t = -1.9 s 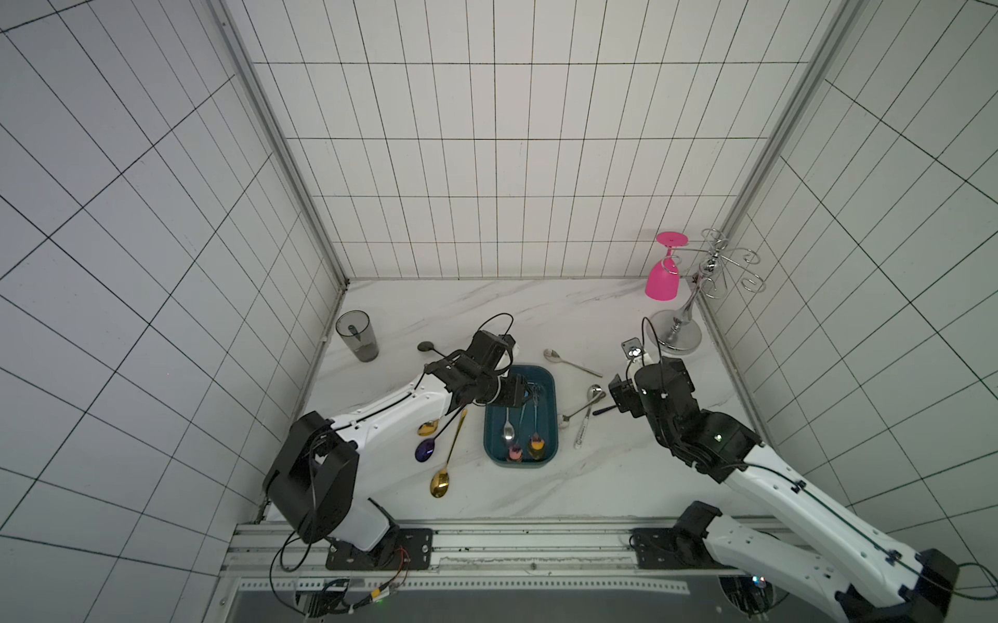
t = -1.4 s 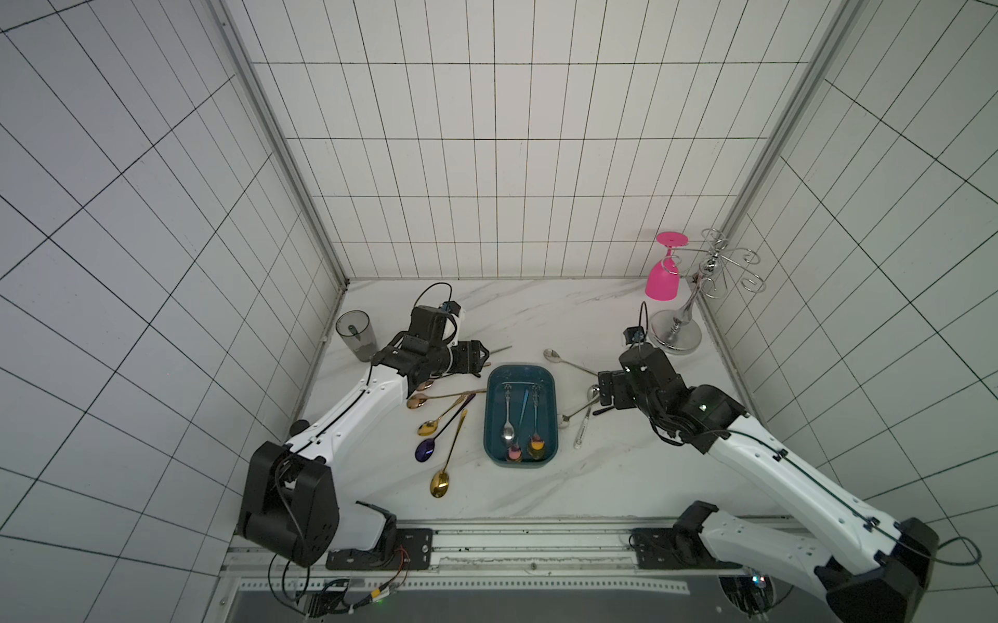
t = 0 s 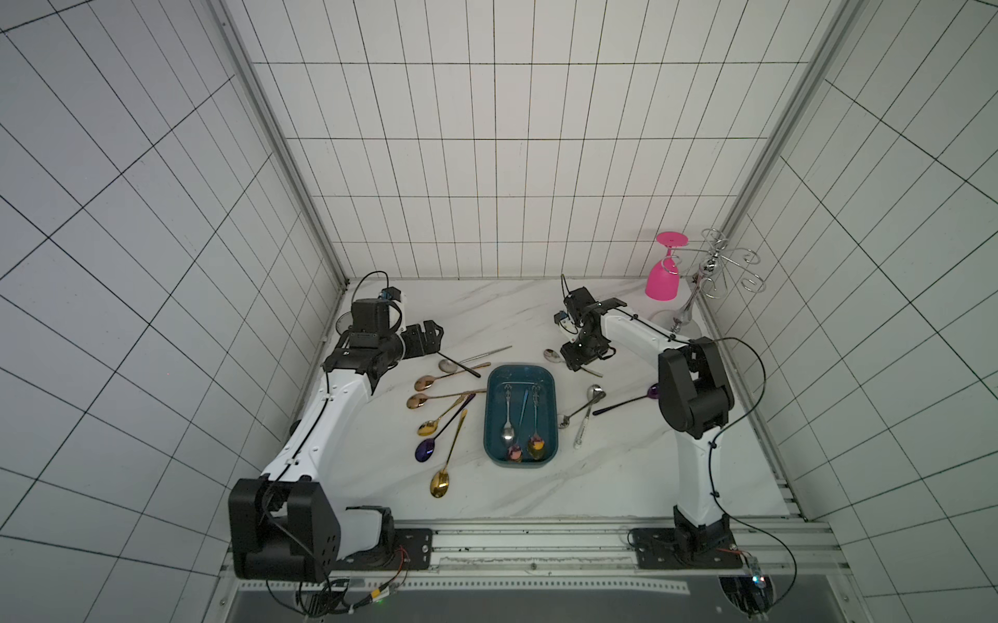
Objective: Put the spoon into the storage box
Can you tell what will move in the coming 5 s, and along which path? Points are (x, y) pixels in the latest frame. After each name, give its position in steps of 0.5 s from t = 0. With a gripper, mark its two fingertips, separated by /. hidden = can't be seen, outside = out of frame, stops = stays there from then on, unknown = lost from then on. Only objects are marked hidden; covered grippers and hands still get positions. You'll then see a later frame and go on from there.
small silver spoon: (569, 363) (569, 363) (570, 363) (571, 362) (572, 354) (555, 356) (541, 386) (536, 420) (531, 423) (527, 426) (524, 428)
robot's right gripper: (571, 367)/(587, 357) (566, 364)/(578, 356) (566, 364)/(570, 361) (568, 362)/(569, 361) (570, 349)/(571, 348) (553, 357)/(553, 356) (534, 381)/(533, 380) (534, 416)/(533, 415) (522, 425)/(521, 424) (528, 420)/(519, 408) (518, 415)/(523, 386)

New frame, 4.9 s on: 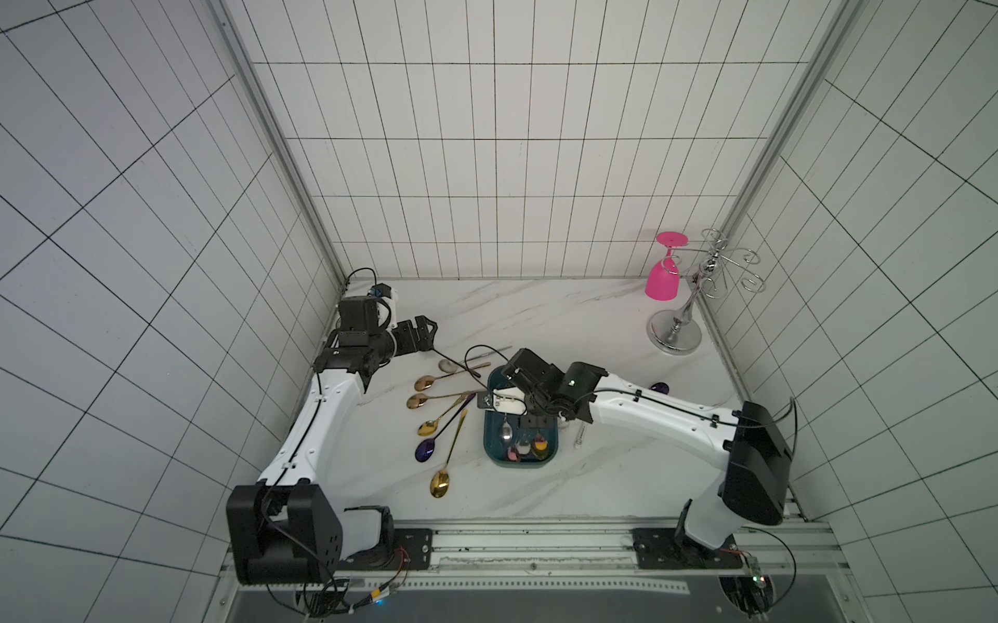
black spoon: (448, 358) (448, 358) (448, 358) (448, 358) (448, 358) (448, 358) (450, 355) (453, 342) (455, 326) (463, 318) (480, 321)
robot's left gripper: (402, 335)/(435, 326) (398, 335)/(432, 328) (417, 360)/(440, 344) (431, 357)/(443, 342) (436, 360)/(445, 348) (438, 356)/(443, 348) (440, 351)/(442, 348) (443, 345)/(443, 344) (443, 318)/(443, 317) (451, 322)/(450, 322) (472, 324)/(472, 323)
robot's right gripper: (521, 418)/(521, 390) (538, 391)/(558, 364) (580, 377)/(617, 353) (600, 373)/(640, 355) (602, 372)/(642, 355) (603, 372)/(643, 355) (604, 372)/(645, 355) (603, 373)/(644, 356) (580, 349)/(615, 342) (515, 336)/(538, 329) (515, 342)/(524, 323)

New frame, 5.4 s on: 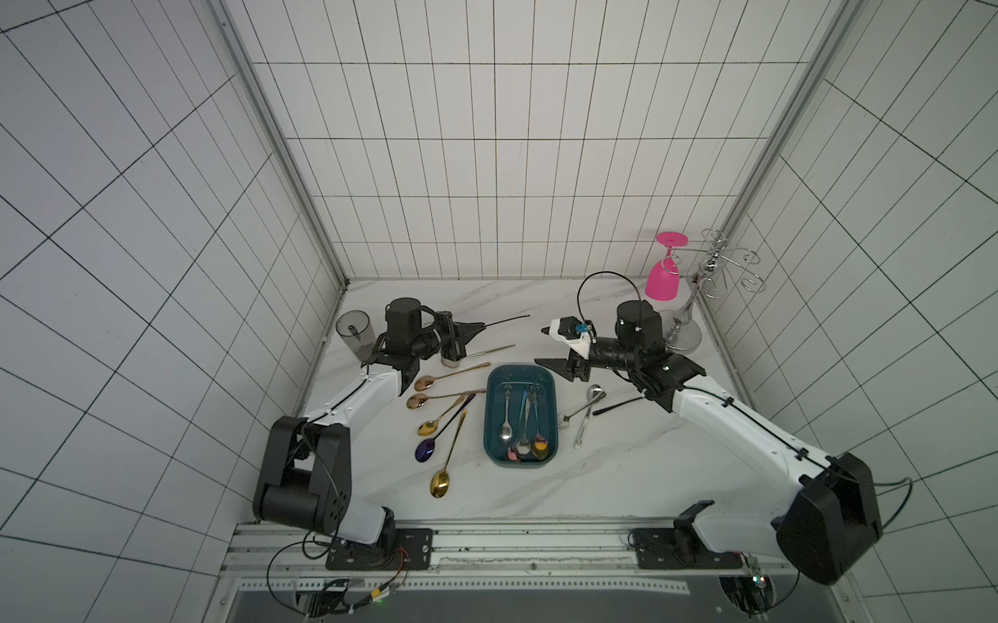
black spoon: (494, 324) (516, 331) (520, 334) (521, 334) (523, 337) (526, 359) (527, 426) (530, 429) (531, 408) stops
robot's left gripper: (484, 325)/(484, 324) (499, 331)/(499, 331) (503, 333)/(503, 333) (504, 333)/(504, 333) (500, 344)/(498, 318) (454, 316)/(460, 291) (418, 316)/(438, 297) stops
robot's right gripper: (536, 360)/(543, 331) (541, 346)/(546, 319) (540, 340)/(542, 325) (538, 332)/(538, 330) (541, 330)/(541, 329) (556, 343)/(557, 341) (540, 411)/(540, 410) (541, 405)/(541, 403) (545, 371)/(545, 370) (539, 381)/(539, 380) (533, 387)/(534, 372)

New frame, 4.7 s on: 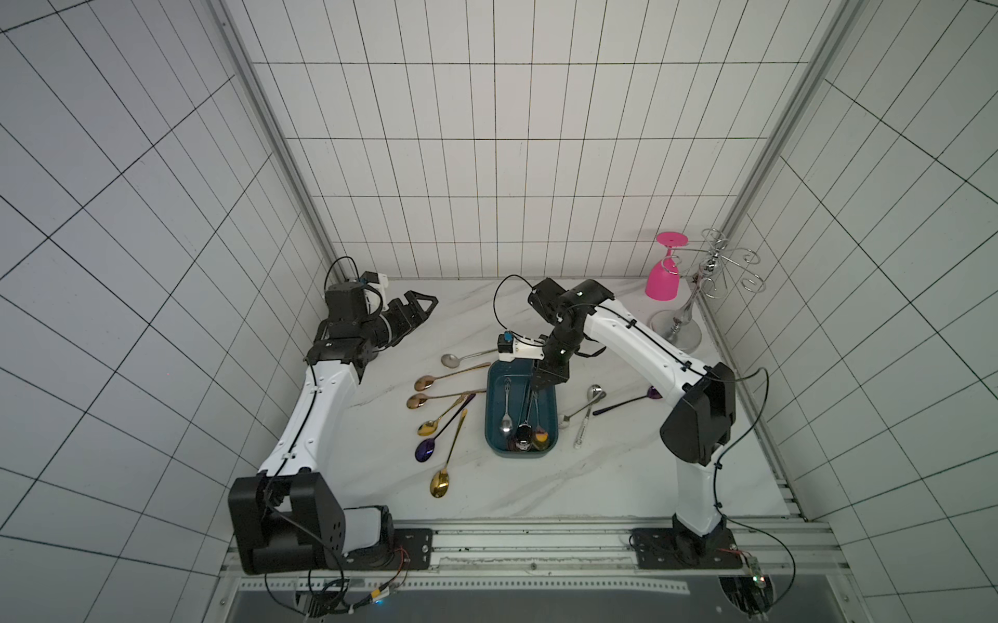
long silver spoon: (472, 355) (472, 355) (472, 355) (472, 355) (472, 355) (472, 355) (472, 355) (472, 355) (472, 355) (476, 344) (480, 330)
robot's left gripper: (414, 319)/(436, 300) (413, 320)/(434, 301) (412, 320)/(434, 301) (405, 319)/(431, 305) (404, 332)/(429, 320) (424, 357)/(444, 345) (436, 360)/(450, 351) (441, 365)/(450, 359) (445, 363)/(447, 362) (442, 358)/(443, 358) (441, 340)/(441, 340)
robot's right gripper: (534, 390)/(535, 382) (535, 381)/(537, 364) (535, 368)/(540, 344) (548, 352)/(562, 325) (575, 349)/(604, 320) (613, 348)/(653, 331) (633, 347)/(678, 340) (635, 349)/(680, 342) (636, 349)/(680, 341) (623, 349)/(665, 346) (588, 323)/(614, 334)

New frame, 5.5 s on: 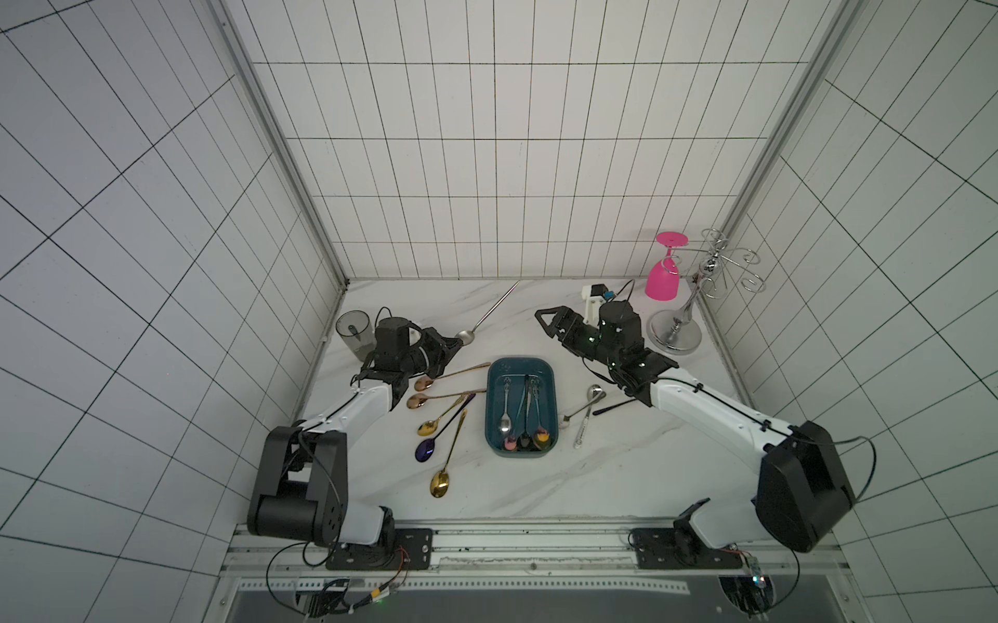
long silver spoon: (485, 316) (504, 323) (510, 335) (513, 348) (514, 372) (514, 392) (509, 412) (509, 420) stops
robot's left gripper: (460, 342)/(461, 341) (480, 345)/(480, 344) (489, 349)/(489, 349) (478, 351)/(484, 336) (425, 336)/(436, 313) (404, 332)/(420, 310) (402, 333)/(420, 312) (395, 325)/(419, 309) (394, 325)/(427, 325) (404, 343)/(434, 361) (423, 354)/(444, 375)
robot's right gripper: (536, 313)/(552, 327) (516, 316)/(530, 328) (521, 312)/(524, 315) (521, 314)/(522, 315) (517, 354)/(518, 355) (517, 389)/(519, 389) (500, 390)/(502, 390) (501, 392)/(511, 390) (517, 371)/(530, 369) (553, 358)/(574, 353) (590, 353)/(623, 346)

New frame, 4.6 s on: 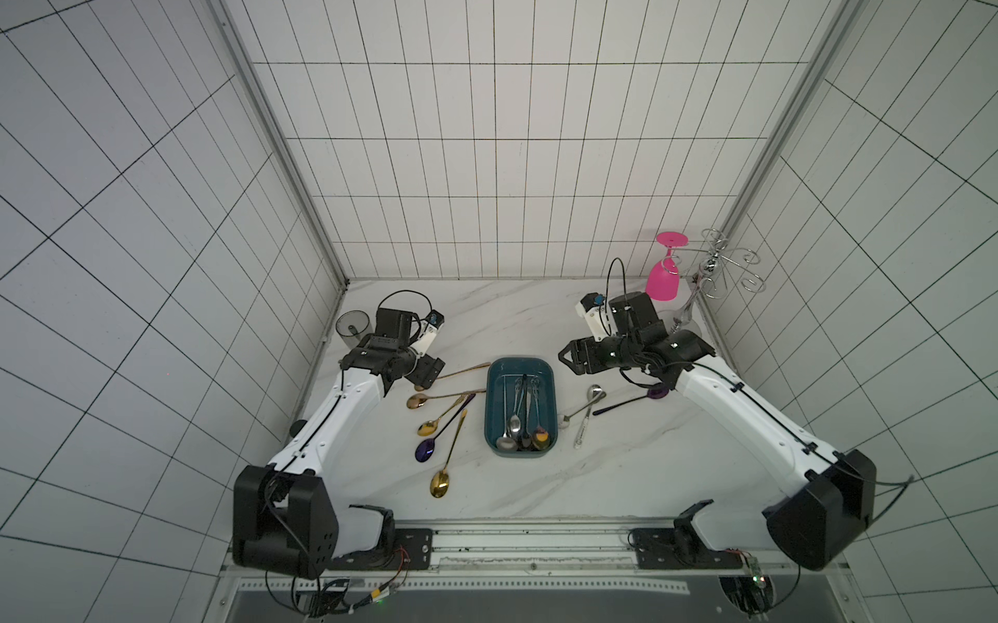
copper spoon: (446, 375) (446, 375) (446, 375) (446, 375) (446, 375) (443, 361) (440, 343) (472, 314) (501, 318) (521, 342) (526, 352)
robot's left gripper: (408, 347)/(437, 367) (425, 353)/(445, 374) (432, 362)/(447, 379) (435, 374)/(445, 388) (438, 377)/(444, 386) (439, 379)/(440, 380) (444, 350)/(444, 350) (473, 310)/(474, 310) (501, 318)/(502, 318) (521, 351)/(522, 351) (527, 360)/(527, 360)
robot's right gripper: (560, 356)/(583, 350) (596, 354)/(631, 348) (612, 361)/(649, 357) (614, 360)/(651, 357) (615, 362)/(652, 358) (616, 363)/(652, 359) (613, 362)/(649, 359) (602, 351)/(631, 350) (584, 334)/(602, 338) (555, 318)/(564, 329) (535, 295)/(538, 305)

